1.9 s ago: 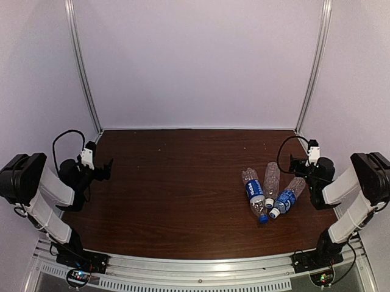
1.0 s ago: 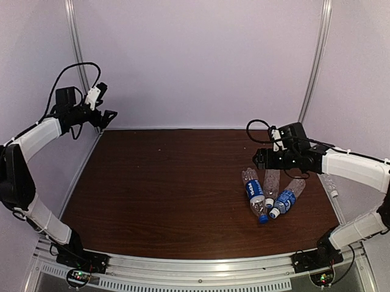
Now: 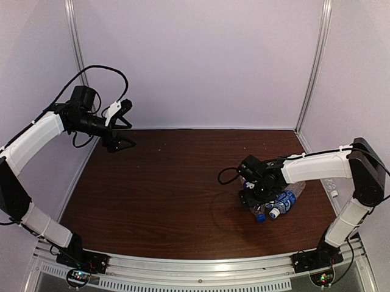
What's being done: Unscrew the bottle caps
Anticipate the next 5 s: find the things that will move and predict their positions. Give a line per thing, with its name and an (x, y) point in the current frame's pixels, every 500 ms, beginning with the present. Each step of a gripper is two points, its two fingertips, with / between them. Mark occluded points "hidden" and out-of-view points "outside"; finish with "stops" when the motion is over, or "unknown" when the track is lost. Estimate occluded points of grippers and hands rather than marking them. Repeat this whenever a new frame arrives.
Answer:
clear Pepsi bottle with blue label: (252, 192) (244, 192) (220, 181) (195, 170) (183, 169) (182, 168) (176, 164) (168, 131) (166, 121) (167, 121) (168, 123)
blue bottle cap: (260, 218) (257, 216) (237, 209) (218, 201) (208, 201) (207, 200) (208, 189) (206, 118) (204, 99) (205, 103) (206, 108)
robot's left gripper: (131, 127)/(136, 145) (132, 127)/(135, 144) (128, 111)/(127, 140) (182, 162)/(165, 178) (185, 150)/(169, 169) (185, 148)/(173, 162) (176, 153)/(169, 164) (163, 121)/(163, 136) (161, 123)/(163, 137) (161, 122)/(163, 136) (162, 126)/(163, 140)
robot's right gripper: (244, 205)/(262, 199) (240, 203)/(252, 199) (218, 182)/(229, 179) (194, 179)/(202, 178) (179, 184)/(186, 182) (178, 184)/(185, 182) (177, 175)/(193, 167) (231, 115)/(240, 106) (214, 106)/(224, 103) (204, 100)/(213, 103) (204, 100)/(210, 104)

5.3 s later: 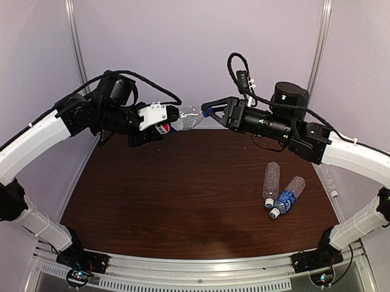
clear Pepsi bottle with blue label: (169, 125) (169, 125) (166, 141) (166, 145) (170, 135) (171, 125) (172, 122) (172, 122) (172, 122) (171, 135) (169, 152)
blue bottle cap: (207, 111) (206, 110) (204, 128) (206, 133) (210, 124) (210, 118) (210, 119) (210, 119) (210, 120) (210, 131) (209, 149)
robot's left gripper: (162, 124)/(164, 138) (162, 124)/(163, 137) (160, 140)/(160, 154) (159, 164)/(155, 175) (165, 134)/(164, 146) (161, 120)/(161, 131) (161, 113)/(161, 124) (161, 113)/(161, 123) (161, 113)/(161, 123) (164, 128)/(163, 139) (160, 163)/(157, 173)
robot's right gripper: (203, 107)/(210, 111) (206, 110)/(209, 112) (203, 129)/(206, 125) (203, 157)/(203, 147) (204, 131)/(217, 117) (217, 106)/(222, 116) (212, 116)/(216, 124) (209, 119)/(212, 125) (208, 119)/(209, 123) (207, 130)/(210, 128) (206, 165)/(206, 154)

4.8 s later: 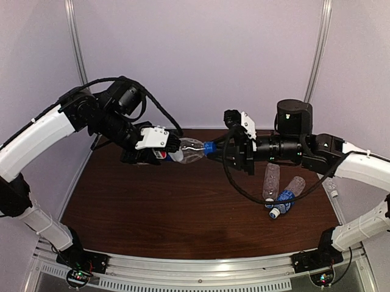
clear Pepsi bottle with blue label: (169, 153) (171, 145) (173, 133) (176, 122) (177, 121) (177, 121) (177, 125) (177, 135) (178, 145) (179, 116) (179, 116)
blue bottle cap: (210, 148) (211, 142) (213, 130) (216, 118) (216, 117) (216, 118) (216, 123) (218, 135) (219, 147) (220, 113) (219, 113)
robot's left gripper: (163, 155)/(160, 165) (166, 162)/(162, 172) (168, 120)/(168, 130) (166, 114)/(166, 124) (166, 115)/(166, 125) (166, 115)/(166, 125) (167, 119)/(167, 129) (172, 148)/(169, 158) (170, 145)/(168, 155) (168, 113)/(168, 123) (168, 111)/(168, 121)
robot's right gripper: (208, 156)/(209, 146) (203, 174)/(208, 134) (224, 110)/(233, 109) (215, 113)/(220, 120) (217, 111)/(220, 118) (216, 115)/(218, 119) (215, 118)/(216, 121) (220, 152)/(221, 142) (217, 152)/(230, 121) (221, 110)/(227, 117) (218, 111)/(220, 116)

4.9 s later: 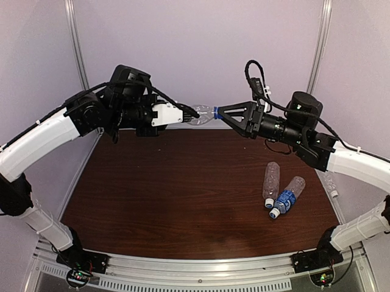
clear Pepsi bottle with blue label: (179, 116) (179, 118) (180, 142) (180, 149) (185, 152) (185, 150) (173, 143) (152, 137) (137, 152) (126, 174) (127, 178)
blue bottle cap: (219, 113) (219, 115) (222, 147) (221, 158) (228, 162) (229, 162) (217, 172) (197, 200) (193, 207) stops
robot's left gripper: (168, 111)/(168, 121) (168, 114)/(168, 124) (173, 137)/(170, 147) (170, 145)/(168, 155) (178, 147)/(175, 157) (179, 147)/(176, 156) (172, 132)/(170, 142) (149, 129)/(149, 137) (115, 170)/(118, 176) (118, 177)/(125, 187) (119, 176)/(128, 191)
robot's right gripper: (219, 110)/(221, 116) (218, 115)/(219, 117) (221, 155)/(222, 145) (219, 165)/(220, 154) (228, 168)/(230, 156) (229, 168)/(230, 156) (224, 163)/(237, 126) (230, 129)/(251, 120) (231, 140)/(254, 134) (231, 148)/(254, 141) (232, 148)/(256, 142)

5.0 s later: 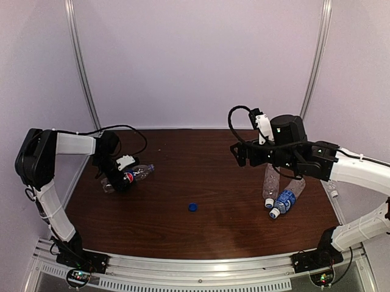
clear unlabeled bottle with white cap: (271, 184) (271, 184) (271, 184) (266, 183) (245, 152) (207, 147) (188, 158) (177, 159) (172, 153) (163, 133) (159, 129)
robot's left gripper: (119, 176)/(128, 191) (120, 161)/(129, 176) (127, 138)/(135, 157) (128, 127)/(135, 147) (126, 112)/(127, 141) (163, 124)/(154, 152) (168, 124)/(158, 145) (172, 135)/(162, 151) (169, 139)/(162, 151) (149, 126)/(149, 144) (145, 124)/(148, 141)
robot's right gripper: (232, 148)/(255, 142) (264, 156)/(288, 156) (265, 180)/(284, 179) (259, 185)/(271, 185) (237, 152)/(247, 154) (201, 150)/(208, 149) (181, 164)/(189, 161) (169, 167)/(177, 163) (165, 168)/(180, 159) (203, 110)/(216, 108) (188, 124)/(201, 127)

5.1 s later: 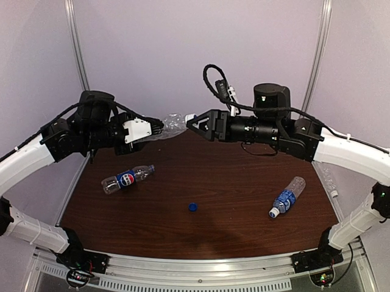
clear unlabeled bottle with white cap: (159, 129) (160, 131) (160, 130) (160, 130) (160, 133) (159, 141) (159, 152) (158, 142) stops
robot's left gripper: (145, 124)/(148, 141) (146, 125)/(148, 142) (145, 125)/(148, 142) (146, 125)/(148, 142) (146, 126)/(148, 143) (147, 137)/(149, 154) (150, 149)/(150, 166) (147, 140)/(149, 157) stops
robot's right gripper: (188, 124)/(200, 126) (190, 119)/(196, 121) (186, 124)/(193, 126) (187, 124)/(195, 126) (190, 123)/(194, 124) (189, 137)/(192, 132) (189, 162)/(194, 128) (187, 136)/(202, 122) (189, 129)/(201, 124) (188, 133)/(192, 131) (189, 140)/(193, 133)

